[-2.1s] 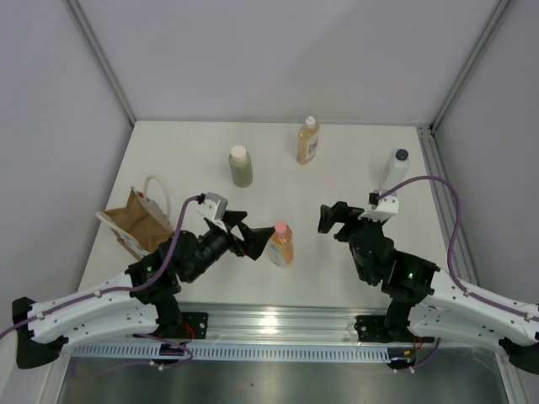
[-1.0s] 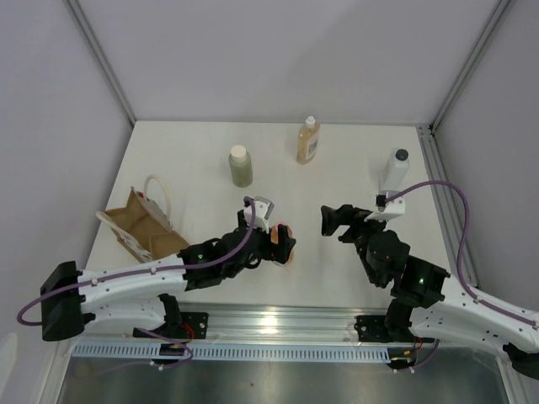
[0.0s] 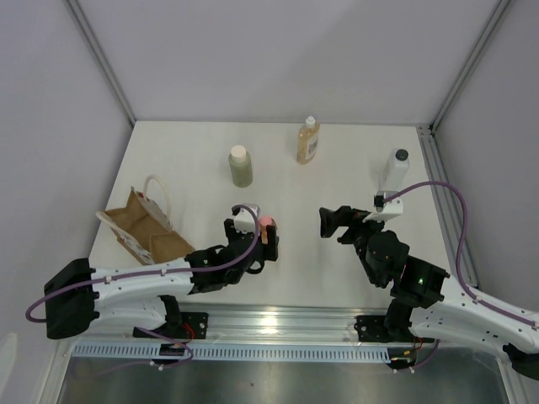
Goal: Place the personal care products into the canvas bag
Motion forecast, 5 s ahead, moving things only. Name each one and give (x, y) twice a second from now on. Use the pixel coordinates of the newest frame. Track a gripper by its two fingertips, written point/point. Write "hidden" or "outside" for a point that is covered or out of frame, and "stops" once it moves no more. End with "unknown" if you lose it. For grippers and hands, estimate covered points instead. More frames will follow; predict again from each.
orange bottle with pink cap: (267, 239) (266, 238) hidden (266, 237) hidden hidden (205, 209) hidden hidden hidden (136, 208)
brown canvas bag: (148, 231) (148, 231) (148, 231) (148, 231) (148, 231) (148, 231) (148, 231) (148, 231) (148, 231) (151, 233) (158, 237)
robot's left gripper: (250, 232)/(277, 237) (247, 238)/(273, 242) (256, 233)/(284, 236) (257, 235)/(278, 237) (261, 233)/(277, 235) (242, 230)/(259, 231) (207, 211)/(226, 209) (158, 206)/(177, 198) (138, 207)/(155, 197) (126, 211)/(141, 199) (132, 211)/(147, 199)

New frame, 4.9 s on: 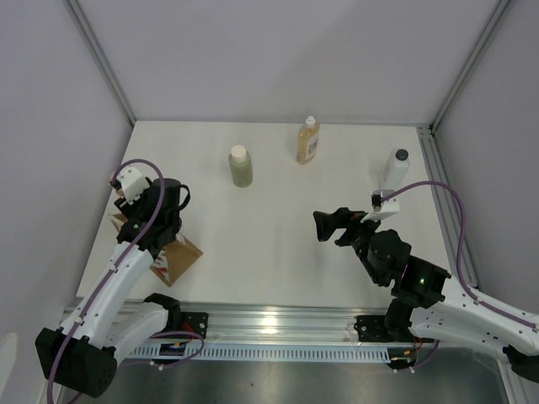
orange bottle with pink cap: (135, 208) (138, 206) hidden hidden hidden hidden hidden hidden (162, 226) stops
robot's left gripper: (131, 210)/(146, 199) (135, 207)/(149, 196) (144, 212)/(158, 202) (149, 222)/(162, 213) (145, 222)/(161, 209) (145, 216)/(164, 197) (159, 186)/(187, 171) (221, 196)/(252, 200) (204, 213)/(233, 216) (198, 212)/(225, 213) (198, 212)/(225, 213)
robot's right gripper: (316, 211)/(344, 211) (315, 212)/(343, 211) (315, 212)/(343, 211) (315, 212)/(343, 211) (315, 212)/(343, 211) (315, 212)/(343, 211) (311, 214)/(340, 212) (307, 212)/(337, 208) (276, 163)/(304, 158) (240, 156)/(263, 145) (232, 162)/(253, 150)

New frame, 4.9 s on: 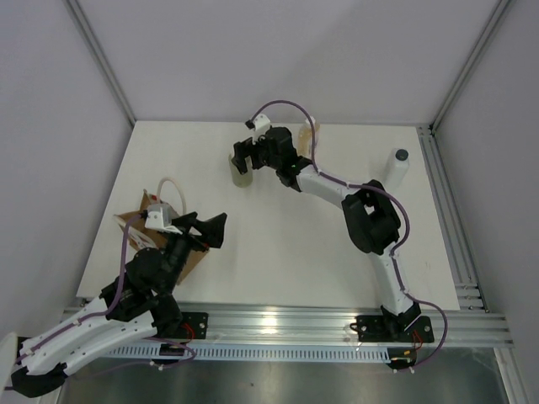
green bottle with cream cap: (241, 167) (241, 167) (243, 202) (246, 236) (246, 242) (246, 242) hidden hidden hidden (196, 199) hidden
robot's left gripper: (197, 212)/(225, 213) (198, 212)/(225, 214) (205, 213)/(234, 216) (208, 212)/(237, 214) (212, 210)/(243, 213) (228, 224)/(258, 229) (233, 232)/(262, 235) (238, 233)/(259, 234) (224, 226)/(247, 227) (168, 190)/(194, 183) (135, 199)/(161, 188)
robot's right gripper: (233, 161)/(254, 149) (228, 168)/(246, 156) (239, 190)/(253, 178) (235, 245)/(252, 224) (248, 221)/(272, 201) (287, 204)/(312, 194) (295, 214)/(319, 204) (294, 215)/(319, 205) (295, 215)/(319, 205) (298, 214)/(322, 204) (300, 213)/(325, 203)

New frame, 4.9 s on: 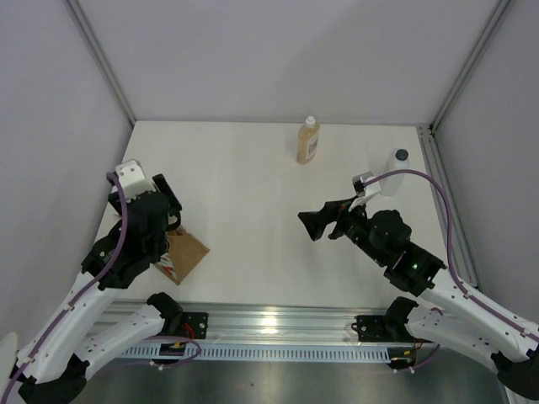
robot's left gripper: (138, 198)/(164, 187) (121, 200)/(148, 187) (115, 197)/(142, 184) (121, 201)/(145, 187) (110, 205)/(132, 187) (106, 208)/(128, 190) (106, 222)/(127, 207) (115, 217)/(136, 202) (120, 223)/(140, 208) (124, 230)/(143, 214) (124, 235)/(143, 217)

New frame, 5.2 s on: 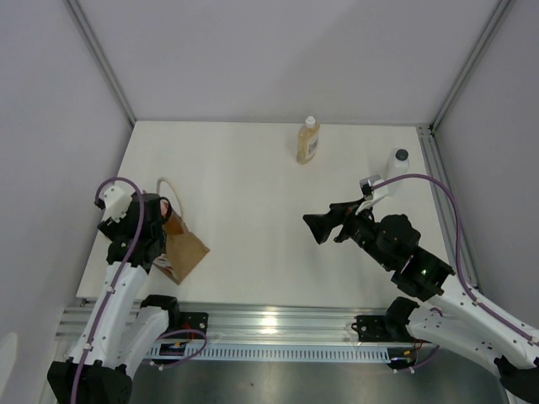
white bottle with dark cap: (393, 173) (393, 173) (393, 173) hidden (393, 173) (393, 173) (368, 177) (303, 205) hidden (280, 223) (280, 223)
robot's left gripper: (121, 233)/(142, 214) (116, 209)/(140, 186) (183, 180)/(213, 176) (248, 217)/(276, 229) (235, 216)/(263, 226) (221, 214)/(249, 221) (220, 213)/(248, 220) (209, 213)/(238, 217) (203, 213)/(232, 214) (210, 215)/(240, 219) (243, 210)/(273, 212)
robot's right gripper: (305, 215)/(330, 205) (305, 215)/(330, 205) (310, 205)/(338, 198) (363, 146)/(395, 154) (398, 159)/(425, 169) (386, 161)/(409, 168) (371, 162)/(385, 164) (291, 202)/(304, 199) (270, 216)/(289, 213) (270, 192)/(298, 188) (310, 199)/(335, 196)

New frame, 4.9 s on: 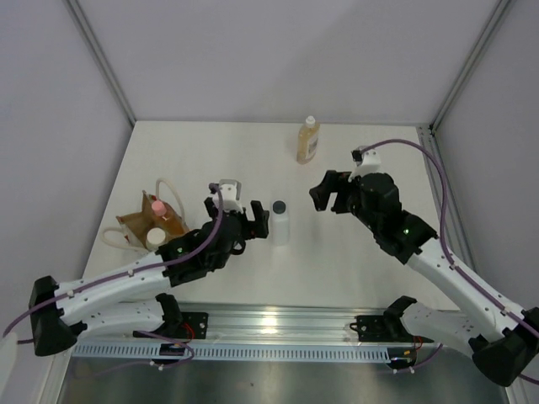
white bottle with dark cap: (280, 223) hidden hidden hidden hidden hidden (133, 207) (131, 214) (127, 216) (131, 222) (133, 227)
robot's left gripper: (238, 209)/(268, 212) (266, 208)/(296, 212) (271, 213)/(292, 217) (262, 213)/(277, 215) (205, 188)/(222, 189) (117, 171)/(137, 164) (108, 190)/(124, 179) (103, 203)/(116, 190) (98, 202)/(109, 188) (96, 202)/(108, 189) (112, 210)/(125, 199)
robot's right gripper: (311, 191)/(336, 189) (306, 203)/(330, 198) (311, 204)/(333, 197) (311, 204)/(333, 197) (310, 205)/(333, 198) (311, 205)/(333, 198) (311, 205)/(334, 198) (311, 206)/(333, 198) (307, 207)/(330, 200) stops

